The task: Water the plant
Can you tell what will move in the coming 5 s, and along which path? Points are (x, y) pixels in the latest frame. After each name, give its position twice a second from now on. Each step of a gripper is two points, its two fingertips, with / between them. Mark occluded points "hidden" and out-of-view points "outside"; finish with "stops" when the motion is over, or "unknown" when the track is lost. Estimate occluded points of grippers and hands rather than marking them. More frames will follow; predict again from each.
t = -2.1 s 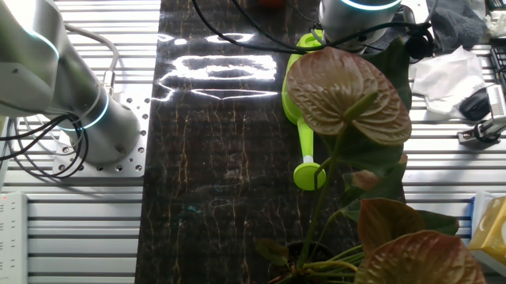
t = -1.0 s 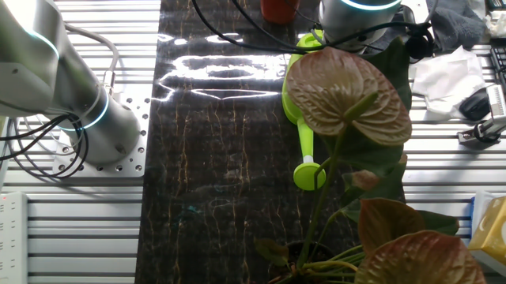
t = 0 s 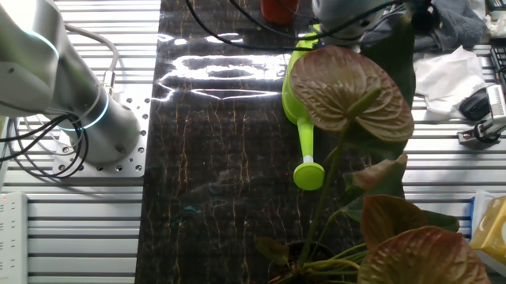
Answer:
black robot gripper: (318, 79)/(356, 85) (317, 74)/(355, 81) (317, 69)/(354, 76) (315, 66)/(352, 73) (313, 62)/(349, 71) (315, 59)/(349, 70) (318, 58)/(351, 70) stops

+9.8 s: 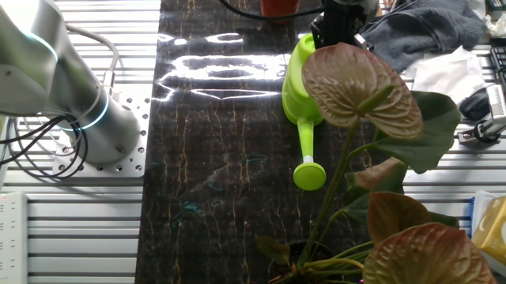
black robot gripper: (318, 53)/(352, 65) (318, 53)/(352, 65) (318, 53)/(352, 65) (319, 53)/(353, 65) (319, 53)/(353, 65) (321, 51)/(355, 64) (325, 47)/(359, 58) (326, 45)/(361, 54) (319, 44)/(361, 51) (318, 45)/(362, 51) (322, 47)/(365, 54)

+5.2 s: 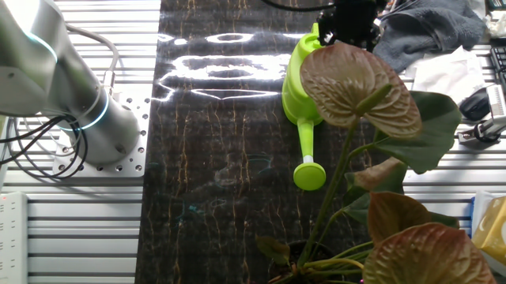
black robot gripper: (324, 47)/(367, 55) (322, 50)/(366, 57) (322, 53)/(365, 60) (322, 56)/(364, 63) (323, 56)/(366, 63) (326, 58)/(368, 65) (324, 57)/(368, 64) stops

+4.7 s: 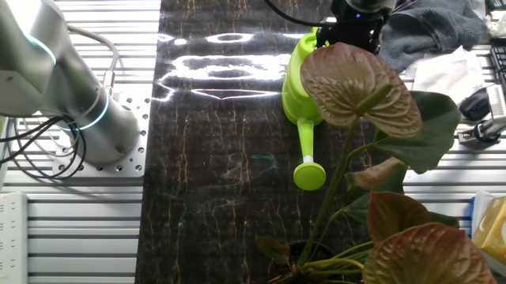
black robot gripper: (322, 57)/(366, 64) (321, 58)/(366, 65) (321, 59)/(365, 67) (321, 61)/(365, 67) (321, 61)/(365, 67) (319, 55)/(365, 61) (310, 48)/(353, 52) (303, 46)/(346, 49) (301, 51)/(343, 54) (302, 54)/(342, 57) (304, 54)/(339, 56)

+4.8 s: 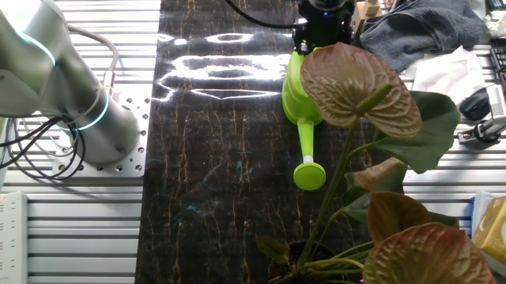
green watering can: (308, 93) (309, 92) (310, 91) (309, 89) (309, 88) (309, 88) (309, 87) (309, 84) (308, 81) (304, 77) (303, 69)
black robot gripper: (303, 54)/(341, 57) (306, 53)/(336, 55) (309, 52)/(330, 54) (312, 51)/(327, 52) (312, 50)/(326, 51) (313, 49)/(327, 51) (314, 47)/(328, 49) (313, 43)/(327, 45) (311, 40)/(325, 41) (308, 36)/(322, 38) (305, 27)/(320, 28)

